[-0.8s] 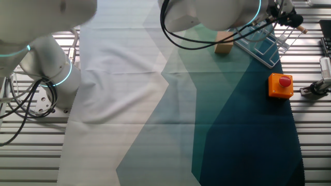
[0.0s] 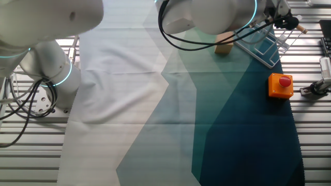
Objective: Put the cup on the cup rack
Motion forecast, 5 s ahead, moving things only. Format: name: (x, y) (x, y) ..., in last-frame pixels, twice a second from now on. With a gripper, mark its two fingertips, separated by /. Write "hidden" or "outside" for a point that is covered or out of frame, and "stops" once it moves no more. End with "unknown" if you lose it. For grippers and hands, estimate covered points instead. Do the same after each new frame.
gripper: (270, 4)/(272, 7) (269, 4)/(271, 7) (269, 4)/(271, 7) (269, 5)/(271, 8) (268, 5)/(270, 8) (267, 6)/(269, 8) (267, 6)/(269, 9) (267, 6)/(269, 9) (266, 5)/(270, 10) (262, 2)/(273, 14) (263, 2)/(273, 15)

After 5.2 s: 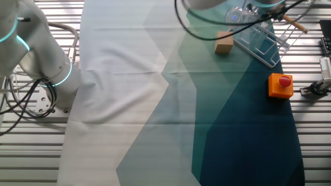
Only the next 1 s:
gripper: outside/(273, 13) (264, 13)/(272, 22) (264, 34)/(264, 34)

